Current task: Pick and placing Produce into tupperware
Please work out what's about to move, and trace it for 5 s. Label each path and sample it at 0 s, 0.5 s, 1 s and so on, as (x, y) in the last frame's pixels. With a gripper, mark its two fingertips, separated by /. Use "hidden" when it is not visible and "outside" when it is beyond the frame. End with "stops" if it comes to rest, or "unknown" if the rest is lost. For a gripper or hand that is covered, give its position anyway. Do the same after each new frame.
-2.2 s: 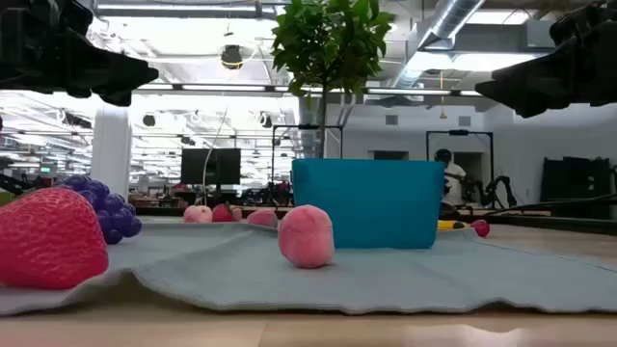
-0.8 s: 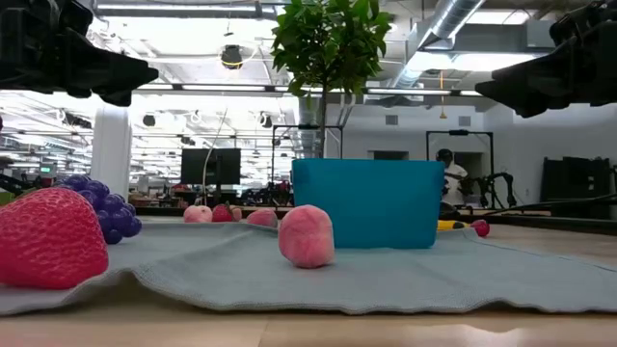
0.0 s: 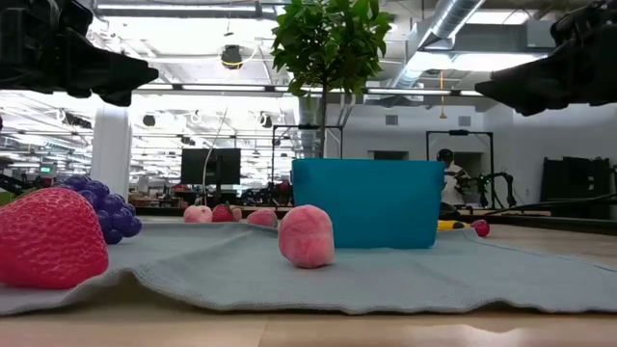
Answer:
small red cherry: (480, 228) (480, 228) (480, 228) (480, 228) (480, 228) (480, 228) (480, 228) (480, 228) (480, 228) (478, 221) (443, 157)
robot's left gripper: (156, 75)/(147, 70) (156, 75)/(147, 70) (161, 66)/(154, 54) (162, 61)/(155, 49) (163, 71)/(158, 58) (159, 78)/(153, 68) stops
robot's right gripper: (492, 78)/(477, 89) (489, 55)/(477, 86) (476, 85)/(474, 114) (467, 118)/(473, 144) (467, 121)/(466, 122) (460, 147)/(459, 148) (457, 189)/(446, 187) (468, 220)/(455, 216) (468, 229)/(459, 226) (456, 222)/(456, 222) (426, 147)/(426, 147)

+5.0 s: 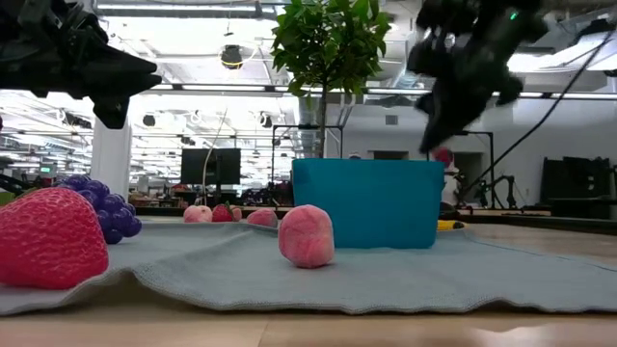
small red cherry: (443, 157) (463, 47) hidden hidden (600, 8) (498, 57) (421, 93) hidden hidden hidden hidden
robot's left gripper: (160, 80)/(156, 71) (164, 67)/(161, 58) (165, 76)/(163, 67) (166, 90)/(165, 82) (166, 90)/(165, 83) (166, 90)/(165, 83) (165, 88)/(164, 81) (165, 87)/(163, 79) (164, 86)/(161, 77) stops
robot's right gripper: (426, 147)/(426, 147) (448, 38)/(448, 38) (484, 16)/(483, 16) outside outside (457, 58)/(457, 58) (374, 100)/(374, 101) (344, 170)/(344, 171) (342, 167)/(342, 169) (359, 56)/(355, 67) outside

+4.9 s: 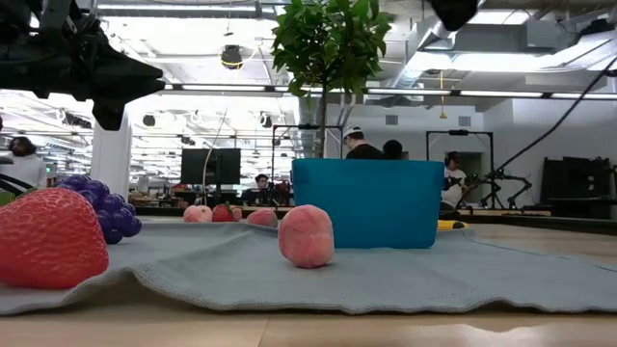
robot's left gripper: (164, 86)/(162, 78) (149, 103)/(144, 92) (138, 64)/(129, 51) (162, 73)/(153, 60) (144, 43)/(131, 18) (18, 28)/outside outside outside outside outside (1, 217)/outside
robot's right gripper: outside outside outside (516, 35)/(505, 44) (482, 94)/(478, 98) (482, 102)/(478, 107) stops

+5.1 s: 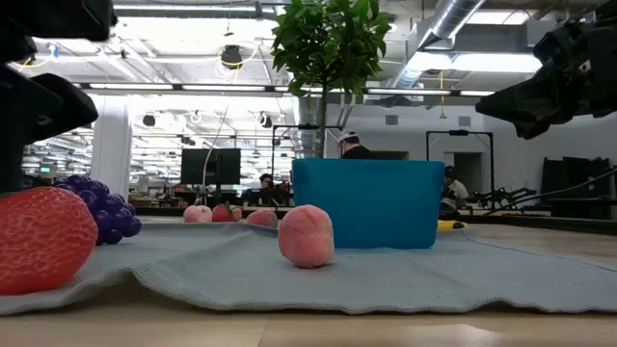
red strawberry: (36, 240) (143, 210) (167, 23) (148, 21) (169, 58) (186, 43) (169, 31) (206, 58) (244, 85) (283, 111) hidden
robot's left gripper: outside (95, 153)/(95, 153) outside (105, 19)/(105, 19) (137, 42)/(137, 42) (165, 30)/(165, 30) (171, 39)/(171, 39) (178, 51)/(178, 51) (195, 92)/(195, 92) (247, 100)/(247, 100) (305, 141)/(305, 141)

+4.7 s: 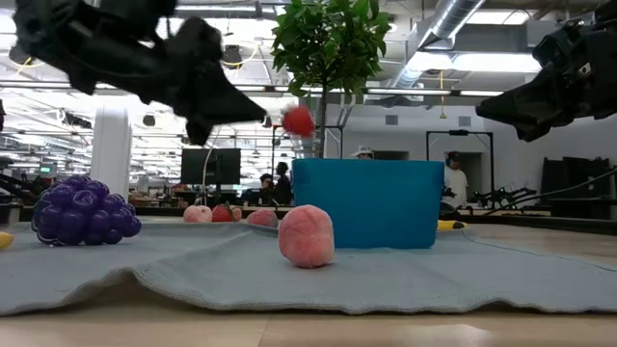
robot's left gripper: (270, 120)/(270, 120) (319, 139)/(319, 139) (318, 138)/(321, 129) (254, 49)/(249, 34) (196, 41)/(185, 27) (198, 59)/(189, 46) (198, 62)/(190, 49) (198, 66)/(189, 52) stops
robot's right gripper: (483, 107)/(479, 112) (483, 107)/(479, 113) (483, 107)/(479, 112) (488, 104)/(482, 110) (487, 84)/(481, 90) (479, 96)/(472, 100) (436, 139)/(432, 138) (429, 178)/(427, 176) (428, 202)/(424, 200) (419, 202)/(414, 200) (413, 225)/(407, 221)

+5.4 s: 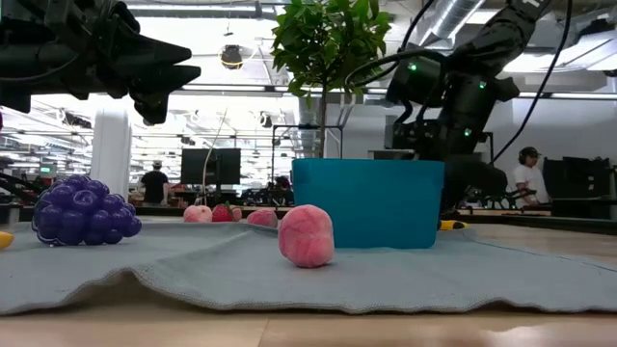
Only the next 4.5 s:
small red cherry: (433, 225) (435, 225) hidden (484, 72) (556, 60) (562, 57) (552, 56) (496, 82) (430, 106) (390, 132)
robot's left gripper: (199, 68)/(191, 54) (200, 67)/(191, 53) (200, 70)/(191, 56) (200, 70)/(192, 56) (200, 68)/(192, 54) (201, 72)/(193, 58) (201, 73)/(194, 60) (203, 76)/(196, 63) stops
robot's right gripper: (418, 226)/(413, 223) (416, 219)/(415, 219) (418, 142)/(418, 142) (462, 58)/(461, 58) (531, 33)/(530, 34) outside outside (468, 56)/(468, 56) (421, 97)/(421, 97) (370, 110)/(370, 110)

